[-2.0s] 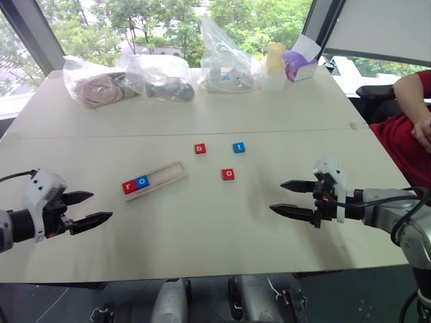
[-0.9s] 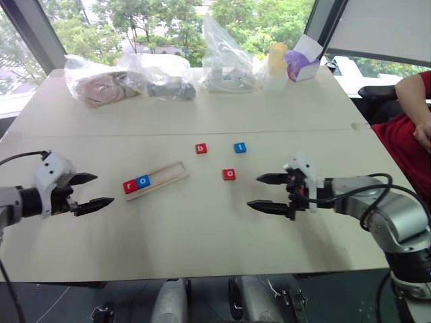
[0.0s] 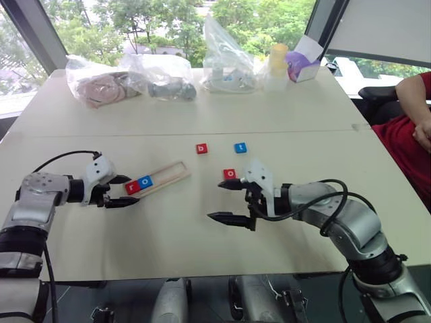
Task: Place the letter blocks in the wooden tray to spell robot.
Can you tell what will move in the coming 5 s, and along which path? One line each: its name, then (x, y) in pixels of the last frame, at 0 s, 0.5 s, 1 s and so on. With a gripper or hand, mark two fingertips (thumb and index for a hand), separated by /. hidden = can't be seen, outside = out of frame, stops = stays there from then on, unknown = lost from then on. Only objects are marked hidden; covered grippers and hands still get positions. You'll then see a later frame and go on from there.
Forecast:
wooden tray: (158, 181) (185, 198) (191, 197) (183, 198) stops
red r block: (132, 187) (158, 197) (164, 195) (158, 196) stops
blue o block: (145, 182) (171, 195) (178, 194) (172, 196) stops
red b block: (201, 149) (200, 149) (200, 149) (193, 149) (194, 149) (195, 149) (195, 148) (207, 152) (237, 171) (267, 190) (266, 190)
left gripper: (131, 179)/(140, 199) (160, 188)/(161, 213) (168, 185)/(165, 213) (136, 173)/(143, 199) (118, 147)/(138, 165) (115, 141)/(139, 157) (118, 144)/(142, 160) (130, 148)/(153, 165) (155, 154)/(174, 174) (180, 160)/(195, 184) (174, 171)/(185, 198)
right gripper: (218, 185)/(207, 215) (261, 161)/(244, 181) (266, 174)/(248, 193) (232, 143)/(210, 157) (209, 142)/(180, 153) (203, 144)/(178, 152) (201, 145)/(186, 150) (213, 150)/(199, 155) (245, 168)/(222, 173) (277, 185)/(246, 190) (274, 180)/(256, 195)
human hand on the left: (430, 133)/(430, 148) (429, 132)/(430, 147) (428, 131)/(429, 147) (424, 126)/(427, 142) stops
human hand on the right: (428, 128)/(416, 134) (428, 127)/(414, 133) (426, 126)/(413, 133) (423, 127)/(404, 129) stops

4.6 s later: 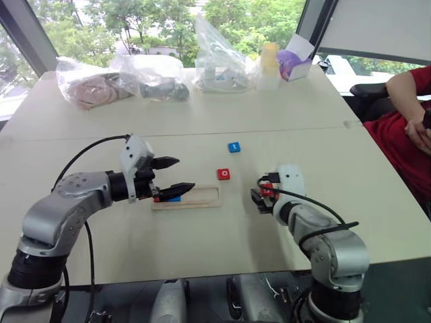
red b block: (267, 190) (266, 190) (258, 186) (215, 168) (192, 182) (189, 194) (187, 194) (187, 194) (187, 194) (186, 194) (182, 194)
left gripper: (180, 160)/(195, 184) (173, 173)/(183, 201) (161, 182)/(168, 213) (134, 175)/(144, 203) (122, 181)/(135, 207) (123, 184)/(137, 209) (125, 184)/(139, 209) (128, 182)/(142, 207) (129, 180)/(143, 204) (129, 179)/(143, 203) (132, 175)/(147, 199)
right gripper: (281, 184)/(251, 190) (272, 178)/(258, 196) (256, 172)/(254, 197) (215, 160)/(211, 175) (191, 175)/(189, 188) (187, 186)/(186, 200) (185, 183)/(183, 202) (191, 168)/(186, 197) (199, 160)/(194, 190) (199, 165)/(195, 195) (211, 159)/(202, 184)
human hand on the left: (427, 127)/(428, 143) (426, 125)/(428, 142) (425, 124)/(426, 140) (420, 122)/(419, 131) (421, 123)/(420, 131) (419, 122)/(418, 131) (419, 123)/(418, 131) (419, 123)/(418, 131) (418, 122)/(418, 131) (419, 123)/(418, 131) (421, 123)/(416, 131)
human hand on the right: (427, 130)/(407, 129) (427, 129)/(406, 128) (426, 127)/(408, 128) (427, 126)/(422, 133) (429, 126)/(428, 136) (428, 126)/(427, 135) (428, 126)/(427, 135) (428, 126)/(427, 135) (428, 126)/(426, 135) (429, 126)/(427, 135) (430, 129)/(428, 138)

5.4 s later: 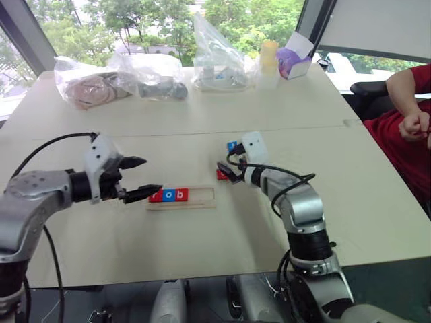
red o block: (222, 174) (221, 174) (224, 172) (270, 188) (270, 196) (257, 195) (229, 193) (201, 190) (192, 192) stops
left gripper: (147, 161)/(163, 186) (153, 159)/(169, 185) (155, 160)/(170, 186) (174, 166)/(186, 194) (175, 172)/(184, 201) (162, 178)/(168, 208) (147, 179)/(155, 208) (132, 181)/(141, 207) (128, 183)/(139, 210) (128, 184)/(141, 210) (131, 176)/(145, 202)
right gripper: (244, 152)/(217, 163) (236, 164)/(210, 176) (229, 168)/(218, 176) (279, 180)/(259, 186) (285, 182)/(263, 196) (272, 182)/(265, 206) (237, 182)/(233, 203) (203, 183)/(200, 199) (192, 185)/(191, 200) (191, 186)/(190, 203) (203, 169)/(197, 194)

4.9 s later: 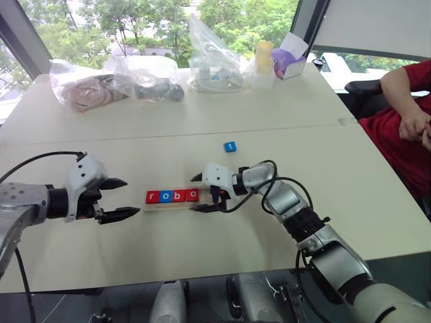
blue t block: (230, 147) (230, 147) (227, 147) (228, 147) (260, 171) (267, 178) (265, 178) (261, 179) (223, 180) (208, 191) (203, 193)
left gripper: (128, 184)/(141, 209) (143, 147)/(162, 171) (152, 141)/(170, 165) (159, 145)/(176, 170) (186, 163)/(197, 192) (177, 167)/(186, 197) (165, 173)/(172, 204) (155, 180)/(163, 211) (136, 184)/(145, 213) (135, 186)/(146, 213) (137, 182)/(149, 209)
right gripper: (191, 180)/(189, 209) (255, 126)/(228, 135) (239, 143)/(212, 151) (234, 145)/(222, 150) (266, 169)/(253, 174) (287, 146)/(263, 158) (274, 162)/(266, 185) (259, 174)/(258, 186) (221, 175)/(220, 188) (206, 184)/(206, 198) (201, 186)/(201, 201)

